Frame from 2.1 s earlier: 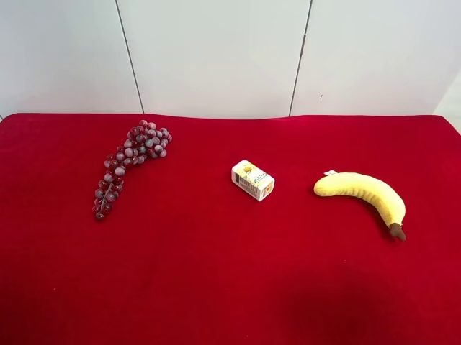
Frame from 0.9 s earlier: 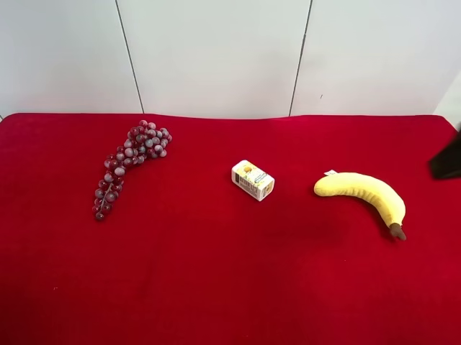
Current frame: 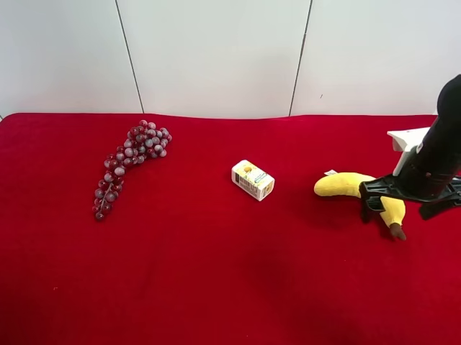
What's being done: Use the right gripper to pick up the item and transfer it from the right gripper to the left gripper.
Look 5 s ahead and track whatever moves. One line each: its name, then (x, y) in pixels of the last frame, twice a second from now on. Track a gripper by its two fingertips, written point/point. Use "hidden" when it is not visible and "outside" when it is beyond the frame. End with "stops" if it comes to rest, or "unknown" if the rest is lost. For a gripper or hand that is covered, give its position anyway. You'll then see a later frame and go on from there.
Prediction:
yellow plush banana: (364, 193) (364, 193) (358, 192) (356, 191) (367, 164) (350, 163) (313, 184) (278, 182) (241, 168) (224, 151) (219, 152)
left gripper: outside outside outside outside outside outside outside outside (45, 226)/(37, 126) (101, 229)/(87, 136) (171, 213)/(150, 129)
right gripper: (365, 221)/(424, 218) (359, 229)/(412, 225) (373, 227)/(399, 225) (384, 227)/(394, 226) (399, 205)/(410, 202) (388, 204)/(398, 199) (360, 220)/(368, 212) (339, 216)/(346, 205) (308, 201)/(316, 189) (289, 187)/(297, 176) (277, 187)/(285, 176)

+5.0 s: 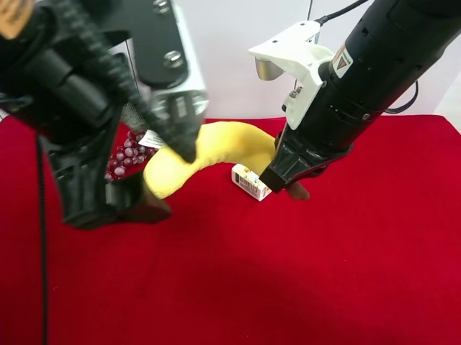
yellow plush banana: (219, 152) (213, 147) (211, 146) (209, 148) (212, 147) (215, 146) (218, 145) (219, 145) (221, 144) (233, 141) (217, 151)
left gripper: (171, 213)/(150, 129) (207, 195)/(187, 120) (194, 162)/(187, 136) (190, 156)/(186, 139) (193, 154)/(188, 138) (195, 153)/(190, 137) (197, 152)/(192, 136) (198, 152)/(193, 136) (201, 152)/(196, 135) (211, 151)/(205, 134) (200, 167)/(193, 148)
right gripper: (277, 187)/(285, 176) (271, 185)/(279, 174) (262, 190)/(283, 171) (253, 203)/(301, 160) (330, 211)/(370, 159) (452, 215)/(458, 175) outside outside outside outside outside

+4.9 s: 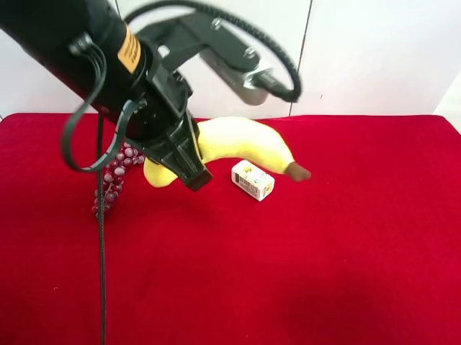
yellow plush banana: (222, 145) (197, 181) (186, 206) (184, 218) stops
left gripper: (202, 161)/(196, 141) (188, 198)/(180, 183) (182, 224)/(175, 211) (189, 239)/(172, 208) (176, 214)/(168, 175) (63, 185)/(43, 164) outside outside outside outside outside

